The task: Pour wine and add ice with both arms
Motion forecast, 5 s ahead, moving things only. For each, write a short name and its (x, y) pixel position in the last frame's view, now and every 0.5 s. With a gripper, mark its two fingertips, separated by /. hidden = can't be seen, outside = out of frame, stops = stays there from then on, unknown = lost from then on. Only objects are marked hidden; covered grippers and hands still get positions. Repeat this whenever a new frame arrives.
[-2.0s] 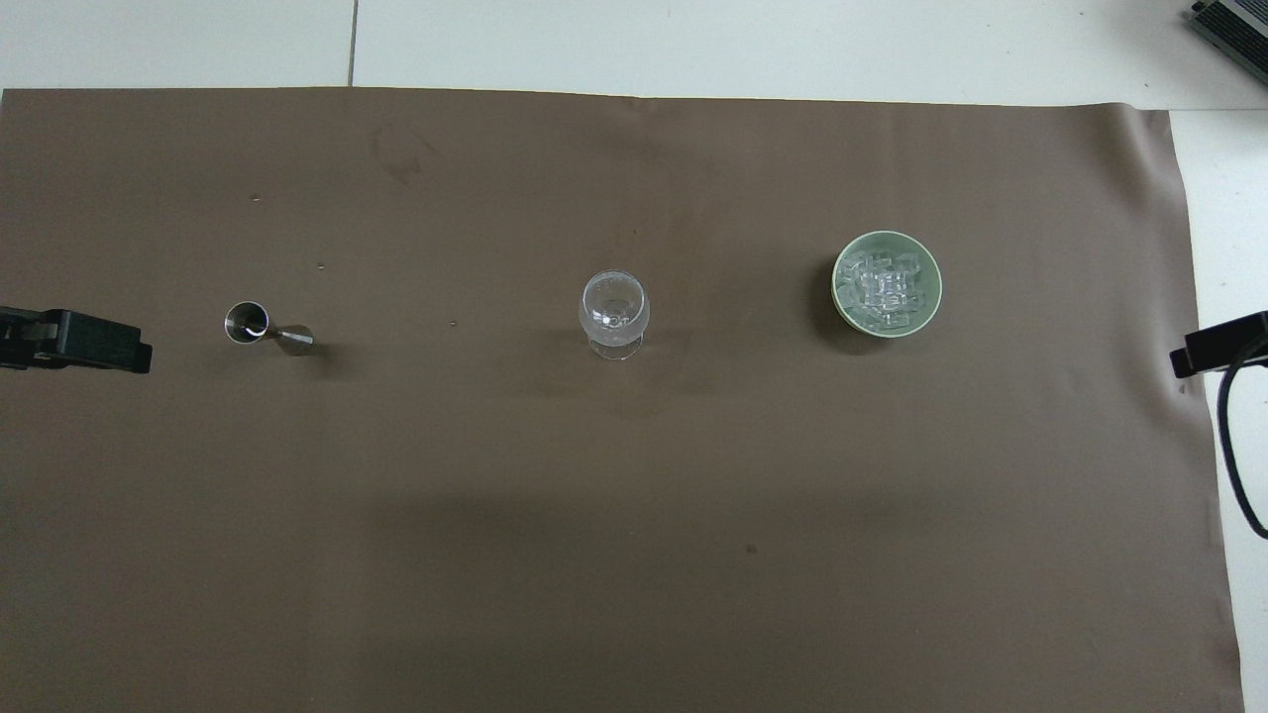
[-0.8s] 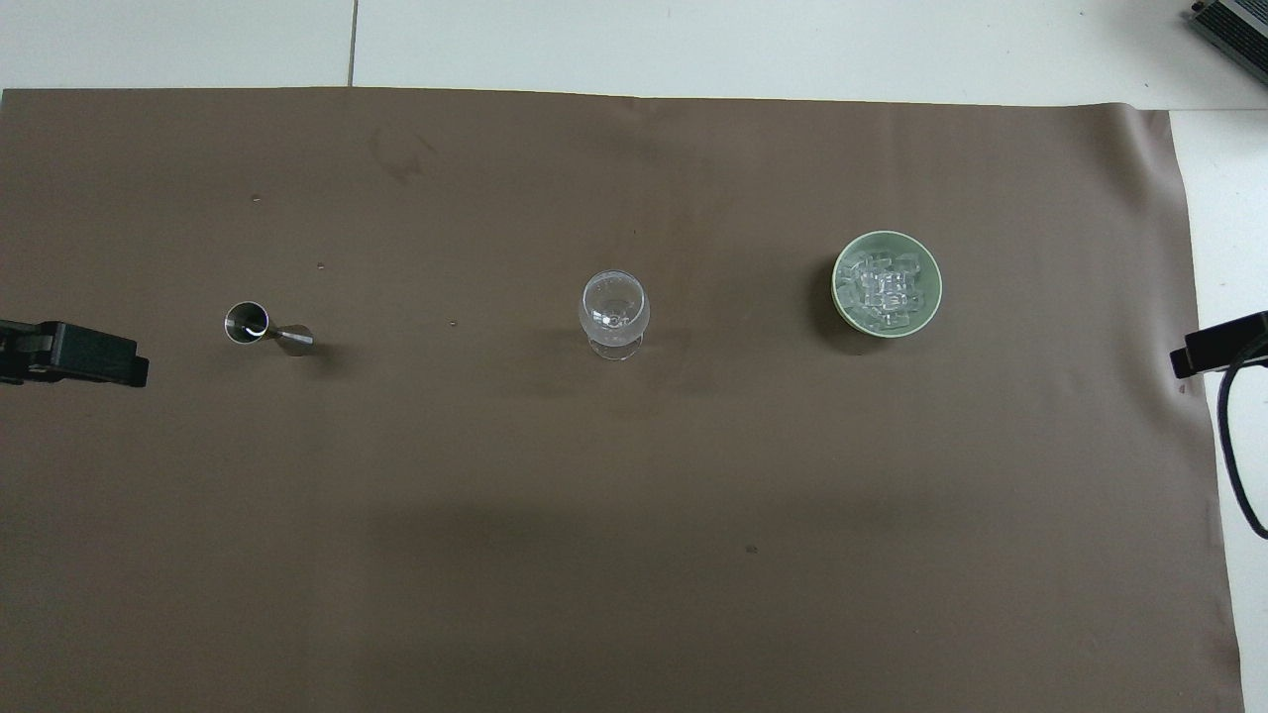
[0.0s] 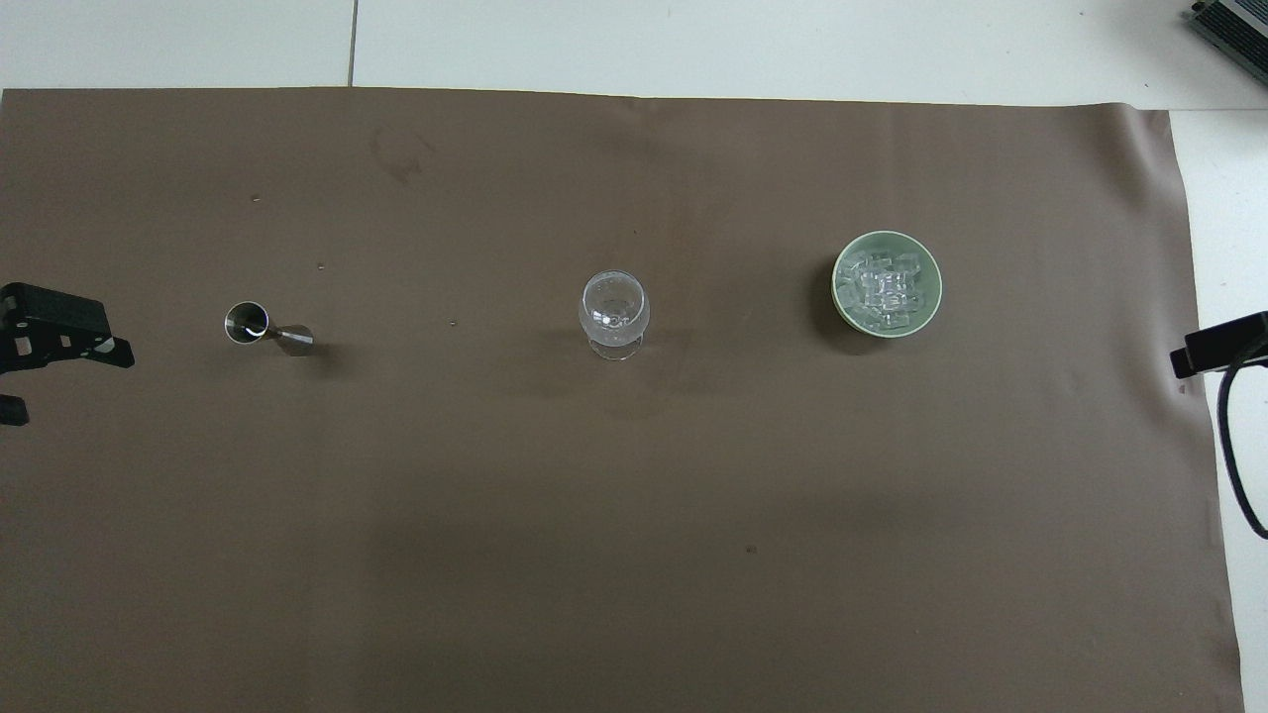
robot's left gripper: (118, 354)/(19, 408) (89, 346)/(17, 422) (75, 326)/(34, 416) (71, 308)/(56, 399) (109, 309)/(124, 389) (142, 324)/(171, 393) (181, 329)/(212, 392) (233, 314)/(268, 373) (240, 307)/(279, 363) (249, 306)/(289, 359) (256, 305)/(294, 352)

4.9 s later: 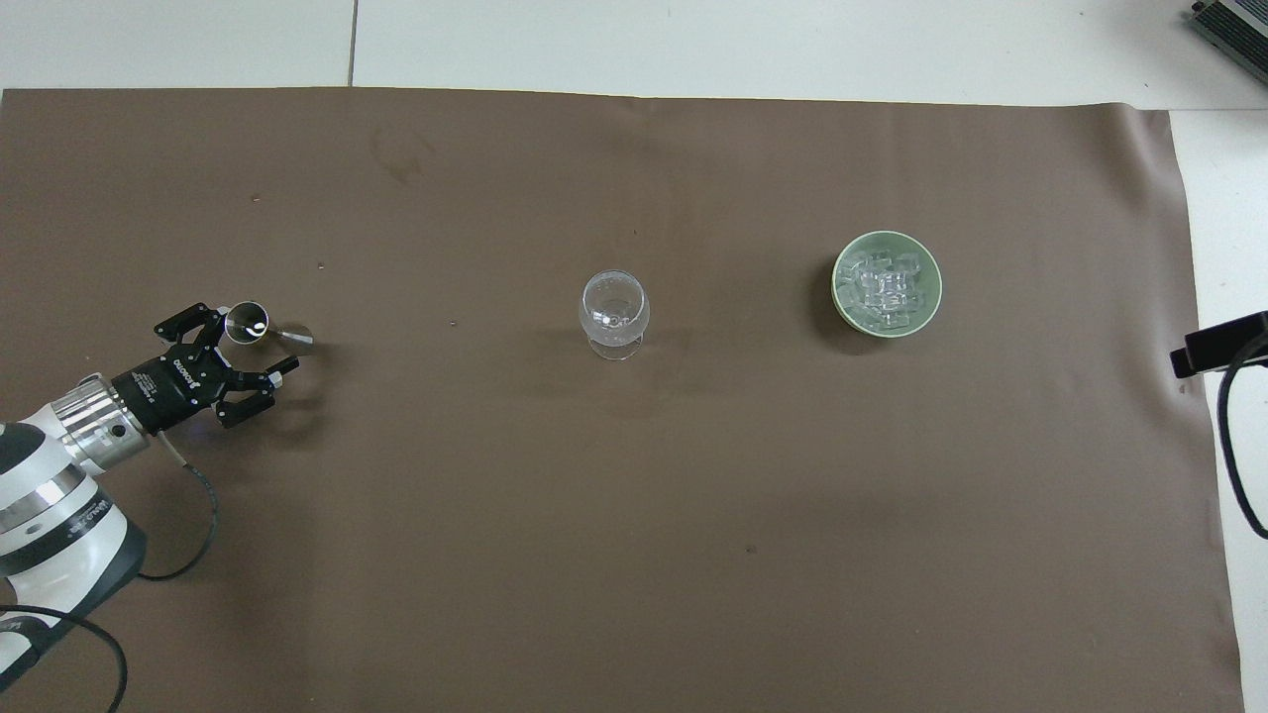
steel jigger: (269, 331) (269, 331) (269, 331) (269, 331) (269, 331) (268, 329) (267, 325) (267, 319) (298, 296) (346, 283) (411, 283)
robot's left gripper: (250, 304)/(290, 354) (260, 306)/(296, 349) (265, 308)/(295, 345) (266, 309)/(293, 341) (268, 311)/(291, 338) (274, 315)/(286, 329) (275, 315)/(285, 327) (272, 306)/(282, 318) (301, 281)/(311, 294) (354, 267)/(364, 282) (416, 269)/(426, 285)

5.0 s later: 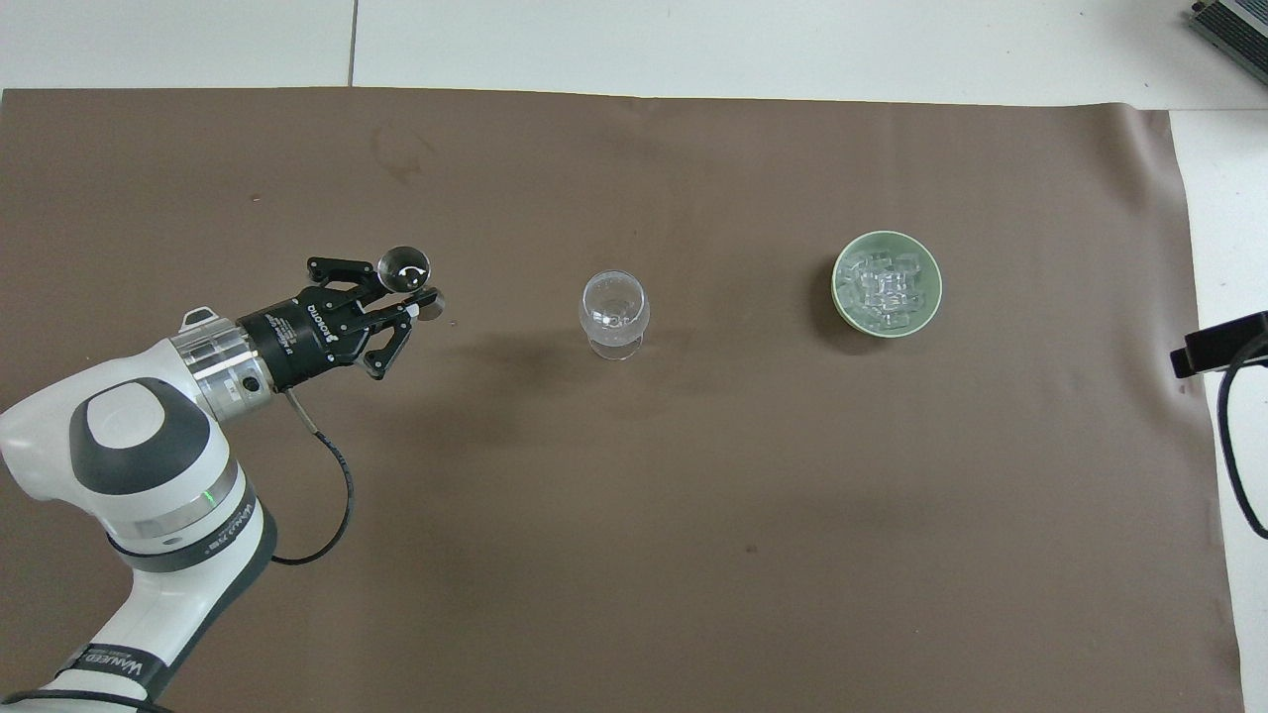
steel jigger: (412, 283) (456, 293) (488, 308) (497, 305) (505, 296) (518, 287) (536, 282) (550, 287) (558, 294) stops
robot's left gripper: (417, 269)/(428, 285) (458, 275)/(469, 292) (493, 294)/(503, 312) (497, 291)/(506, 309) (499, 287)/(508, 305) (519, 280)/(528, 298) (529, 276)/(537, 294) (541, 280)/(548, 298) (548, 286)/(554, 305) stops

